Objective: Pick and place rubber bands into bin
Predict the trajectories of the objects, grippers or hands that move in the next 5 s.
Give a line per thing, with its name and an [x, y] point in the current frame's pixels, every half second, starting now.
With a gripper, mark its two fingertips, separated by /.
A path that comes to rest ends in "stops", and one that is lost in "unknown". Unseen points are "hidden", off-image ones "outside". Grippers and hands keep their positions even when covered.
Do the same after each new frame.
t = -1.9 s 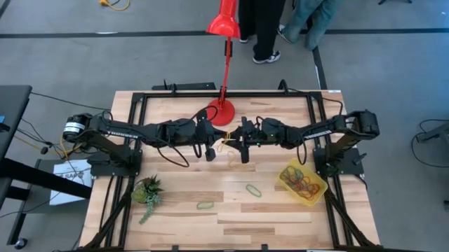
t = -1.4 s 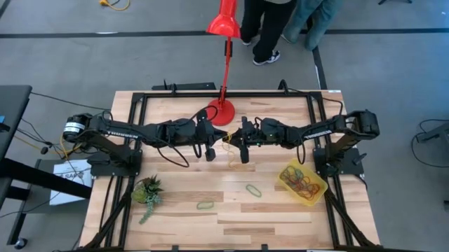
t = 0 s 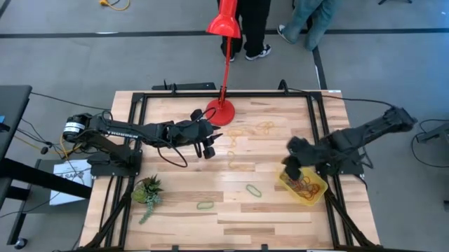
yellow rubber band: [283, 169] [290, 173] [296, 178] [299, 180] stops
yellow rubber band: [239, 134] [239, 134] [239, 134] [239, 134] [239, 134] [239, 134] [243, 143] [246, 152] [246, 158] stops
robot's left gripper: [220, 128]/[222, 133] [220, 128]/[222, 133] [221, 128]/[222, 133] [219, 130]/[221, 135] [243, 130]/[245, 134] [236, 132]/[238, 136] [238, 138]/[239, 138] [247, 147]/[247, 148] [247, 159]/[247, 159] [242, 154]/[242, 154] [245, 154]/[245, 154]
robot's right gripper: [280, 162]/[280, 162] [306, 177]/[307, 176] [301, 179]/[304, 176] [277, 150]/[279, 147] [272, 142]/[275, 139] [273, 138]/[275, 135] [272, 136]/[274, 133] [261, 145]/[263, 142] [247, 156]/[248, 152] stops

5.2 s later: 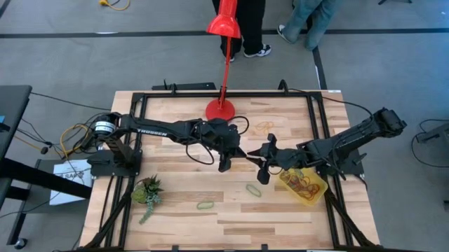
yellow rubber band: [246, 160] [248, 160] [250, 159] [259, 158] [268, 157] [296, 174] [304, 183] hidden [304, 185] stops
robot's left gripper: [245, 156]/[245, 156] [248, 157]/[248, 157] [248, 156]/[248, 156] [246, 149]/[246, 152] [241, 145]/[242, 149] [241, 145]/[242, 149] [241, 145]/[242, 149] [241, 145]/[241, 148] [219, 115]/[219, 119] [200, 107]/[201, 110] [206, 111]/[206, 115]
robot's right gripper: [246, 157]/[247, 154] [246, 157]/[247, 154] [247, 156]/[247, 155] [248, 156]/[248, 156] [266, 155]/[266, 155] [295, 180]/[295, 180] [309, 192]/[310, 191] [303, 194]/[306, 192] [288, 160]/[291, 158] [288, 122]/[292, 119] [274, 117]/[278, 114]

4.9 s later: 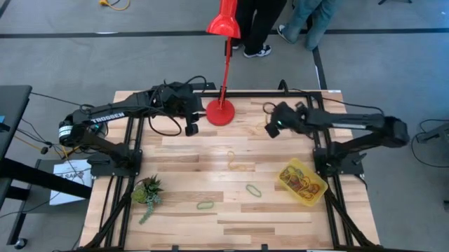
robot's left gripper: [205, 110]/[206, 114] [206, 112]/[206, 115] [204, 113]/[205, 117] [204, 114]/[205, 117] [204, 114]/[205, 118] [204, 115]/[205, 119] [204, 115]/[205, 119] [204, 116]/[205, 120] [213, 149]/[214, 152] [227, 168]/[226, 172] [232, 168]/[232, 171]
robot's right gripper: [277, 117]/[280, 114] [268, 125]/[271, 123] [267, 127]/[270, 125] [267, 130]/[269, 128] [272, 126]/[272, 126] [304, 166]/[304, 166] [309, 189]/[311, 187] [276, 168]/[280, 165] [258, 167]/[262, 163] [254, 166]/[257, 162] [251, 165]/[255, 161]

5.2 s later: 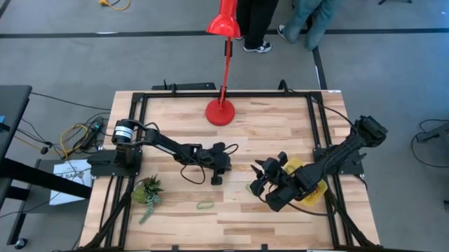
yellow rubber band: [236, 162] [236, 164] [239, 166] [240, 168] [238, 175] [236, 182] [235, 183] [234, 184] [233, 182] [234, 178] [235, 175]
robot's left gripper: [231, 166]/[231, 169] [230, 167]/[230, 168] [237, 164]/[237, 164] [241, 165]/[241, 165] [240, 172]/[240, 172] [235, 181]/[235, 181] [234, 182]/[234, 182] [234, 181]/[234, 181] [233, 182]/[233, 182] [234, 173]/[234, 173] [234, 169]/[234, 169]
robot's right gripper: [251, 165]/[255, 161] [251, 165]/[255, 161] [250, 165]/[254, 161] [248, 165]/[252, 162] [243, 170]/[246, 165] [238, 178]/[240, 173] [228, 185]/[229, 179] [231, 187]/[232, 181] [231, 184]/[232, 183] [232, 183]/[232, 182] [239, 170]/[239, 170]

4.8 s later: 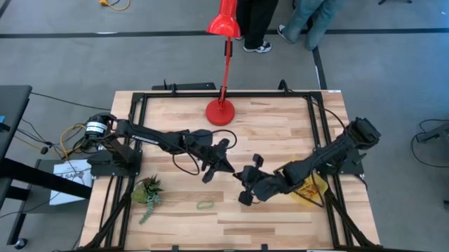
yellow rubber band: [234, 176] [237, 174] [239, 172] hidden hidden hidden [307, 189] [307, 189] [307, 189] hidden hidden
robot's left gripper: [234, 171]/[234, 171] [237, 158]/[237, 158] [237, 157]/[237, 160] [233, 151]/[233, 157] [229, 154]/[229, 160] [222, 168]/[221, 173] [205, 192]/[203, 198] stops
robot's right gripper: [233, 176]/[233, 176] [239, 168]/[239, 168] [238, 166]/[239, 166] [276, 162]/[276, 162] [302, 185]/[303, 185] [285, 186]/[290, 184] [259, 187]/[262, 184] [257, 190]/[260, 187] [255, 193]/[258, 190] [272, 184]/[272, 184] [315, 195]/[316, 194]

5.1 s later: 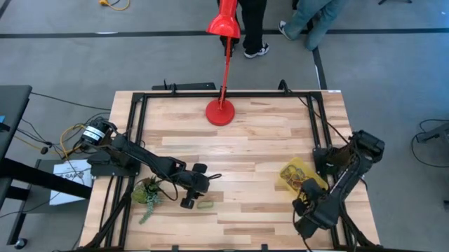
yellow rubber band: [300, 181] hidden hidden hidden hidden hidden [275, 195] stops
green rubber band: [205, 205] [205, 205] [205, 205] [205, 205] [205, 205] [205, 205] [205, 205] hidden hidden hidden [213, 183]
yellow plastic bin: [304, 181] [298, 182] [278, 189] stops
robot's left gripper: [206, 190]/[204, 195] [208, 190]/[206, 196] [206, 195]/[204, 200] [209, 200]/[207, 205] [209, 195]/[207, 200] [210, 193]/[210, 193] [217, 197]/[217, 197] [208, 200]/[208, 203] [208, 200]/[207, 205] [209, 202]/[209, 202] [213, 181]/[213, 181]
robot's right gripper: [317, 195]/[319, 195] [292, 188]/[299, 186] [255, 183]/[259, 178] [235, 184]/[238, 178] [229, 182]/[232, 176] [226, 180]/[228, 174] [222, 179]/[223, 173] [222, 176]/[224, 170] [222, 176]/[224, 170] [222, 176]/[224, 170] [218, 178]/[219, 172]

